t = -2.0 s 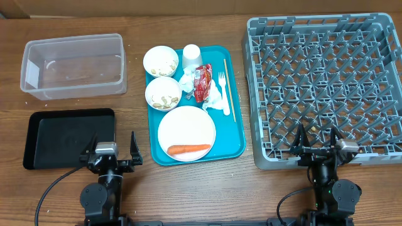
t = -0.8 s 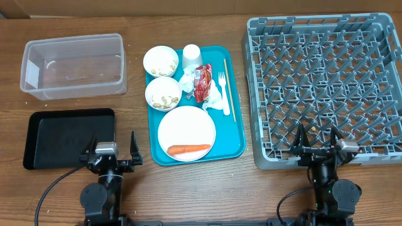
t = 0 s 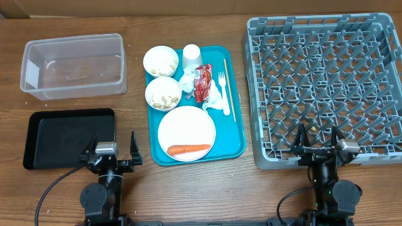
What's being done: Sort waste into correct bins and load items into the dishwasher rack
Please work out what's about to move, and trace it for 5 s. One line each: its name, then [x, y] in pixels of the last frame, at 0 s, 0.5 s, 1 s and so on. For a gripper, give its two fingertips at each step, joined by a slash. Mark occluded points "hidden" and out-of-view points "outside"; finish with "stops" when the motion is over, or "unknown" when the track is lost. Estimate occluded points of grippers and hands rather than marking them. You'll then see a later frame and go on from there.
robot's left gripper: [97, 135]/[132, 133] [97, 135]/[132, 133] [101, 134]/[134, 131] [104, 131]/[132, 127] [96, 129]/[134, 138] [135, 114]/[160, 112] [173, 118]/[203, 128] [166, 133]/[193, 152] [177, 136]/[197, 158] [174, 128]/[194, 149] [175, 134]/[194, 154]

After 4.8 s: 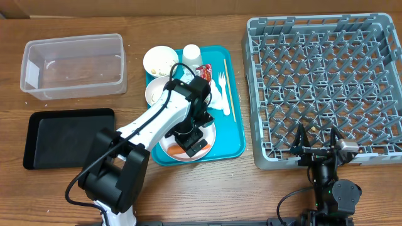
orange carrot: [188, 149] [188, 149] [186, 144] [185, 141] [169, 125] [134, 108] [76, 118] [74, 142] [81, 157] stops
robot's left gripper: [174, 134]/[194, 154] [172, 137]/[191, 158] [175, 137]/[188, 150] [181, 140]/[187, 146] [186, 131]/[191, 135] [134, 109]/[141, 108] [75, 123]/[79, 117] [64, 146]/[68, 134] [57, 147]/[68, 125] [150, 60]/[182, 55] [173, 88]/[194, 90]

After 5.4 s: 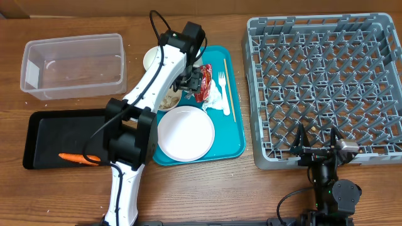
pale pink bowl: [163, 94] [163, 94] [163, 94] [163, 94] [163, 94] [163, 94] [163, 94] [163, 94] [163, 94] [163, 94] [134, 74]
robot's left gripper: [171, 87]/[192, 91] [169, 95]/[188, 98] [171, 94]/[188, 98] [172, 94]/[187, 99] [171, 99]/[186, 104] [172, 100]/[182, 103] [178, 93]/[179, 93] [175, 90]/[183, 93] [176, 95]/[184, 97] [179, 99]/[180, 99] [181, 74]/[181, 74]

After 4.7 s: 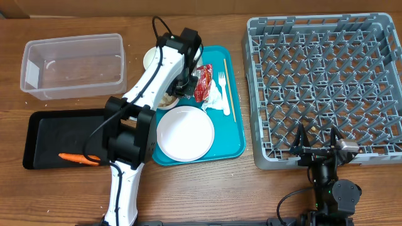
pale pink bowl: [163, 92] [120, 64] [80, 42] [61, 36] [64, 42] [58, 56] [52, 71] [53, 86] [60, 102] [66, 119] [72, 125]
robot's left gripper: [179, 97]/[180, 97] [172, 53]/[172, 53] [79, 31]/[79, 31] [61, 22]/[61, 22] [65, 31]/[65, 30] [62, 52]/[63, 52] [52, 57]/[52, 57] [65, 92]/[65, 91] [68, 107]/[68, 107] [68, 121]/[68, 120] [68, 118]/[68, 118]

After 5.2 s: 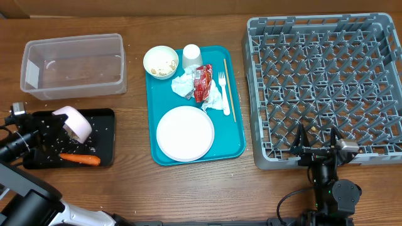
pale pink bowl: [73, 124] [75, 119] [81, 120] [82, 122] [82, 123] [83, 124] [95, 112] [138, 80] hidden [163, 93] [163, 94]
robot's left gripper: [68, 117]/[68, 117] [66, 113]/[66, 113] [70, 113]/[69, 113] [70, 114]/[70, 113] [73, 119]/[73, 119] [77, 118]/[77, 118] [106, 103]/[106, 103] [167, 76]/[167, 76] [179, 87]/[179, 87] [171, 95]/[181, 96] [167, 70]/[183, 73]

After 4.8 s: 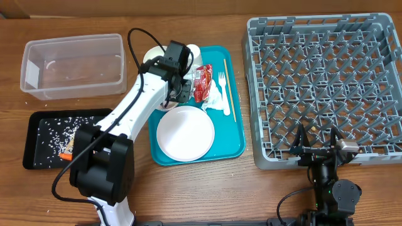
white bowl with food scraps: [161, 62] [161, 62] [161, 62] [161, 62] [161, 62] [161, 62] [161, 62] [161, 62] [161, 58] [160, 50] [159, 42]
robot's left gripper: [170, 92]/[181, 93] [146, 63]/[172, 68] [159, 76]/[186, 86] [165, 56]/[191, 67] [163, 57]/[183, 65] [161, 63]/[180, 69] [161, 69]/[179, 75] [165, 66]/[176, 71] [169, 69]/[177, 72] [175, 70]/[175, 70] [176, 48]/[176, 48]

